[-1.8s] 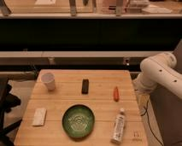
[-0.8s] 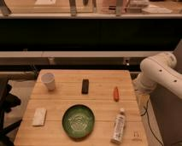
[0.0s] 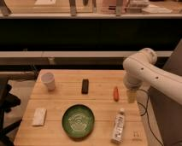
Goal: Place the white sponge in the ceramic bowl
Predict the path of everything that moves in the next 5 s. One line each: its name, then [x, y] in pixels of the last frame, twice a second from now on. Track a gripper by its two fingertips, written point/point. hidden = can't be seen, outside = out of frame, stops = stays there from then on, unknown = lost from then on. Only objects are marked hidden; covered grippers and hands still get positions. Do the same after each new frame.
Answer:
robot's right gripper: [129, 102]/[123, 81] [121, 100]/[115, 80] [117, 98]/[109, 79] [112, 96]/[103, 78] [105, 95]/[95, 77] [100, 94]/[90, 76] [96, 93]/[84, 76] [90, 92]/[77, 77] [87, 91]/[72, 77] [81, 90]/[66, 78] [75, 91]/[59, 79]

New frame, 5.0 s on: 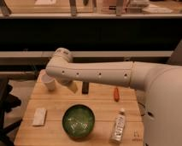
robot's right gripper: [75, 91]/[59, 79] [71, 92]/[54, 81] [69, 93]/[51, 84] [64, 96]/[45, 88] [61, 97]/[40, 90] [58, 96]/[37, 92] [56, 98]/[34, 95] [53, 100]/[31, 99] [51, 102]/[28, 102] [49, 106]/[27, 107] [48, 109]/[25, 111]

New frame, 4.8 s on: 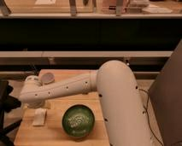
white sponge: [40, 117] [40, 117] [40, 117] [40, 117] [40, 117] [40, 117] [40, 117] [38, 117] [37, 116] [35, 115] [34, 112]
robot's right gripper: [48, 108]/[26, 110] [48, 110]/[25, 113] [48, 113]/[26, 116] [49, 113]/[27, 117] [48, 113]/[27, 117] [49, 113]/[27, 117] [47, 113]/[29, 116] [42, 113]/[34, 115] [38, 112]/[35, 113] [36, 111]/[34, 112] [35, 109]/[33, 110]

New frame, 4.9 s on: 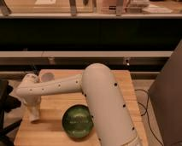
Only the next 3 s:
white sponge: [34, 113] [34, 109] [36, 107] [39, 106] [44, 106] [49, 107] [54, 108]
robot's right gripper: [35, 109]/[33, 110] [35, 106]/[33, 106] [36, 104]/[34, 104] [39, 102]/[36, 103] [42, 102]/[40, 102] [49, 102]/[47, 102] [58, 103]/[56, 104]

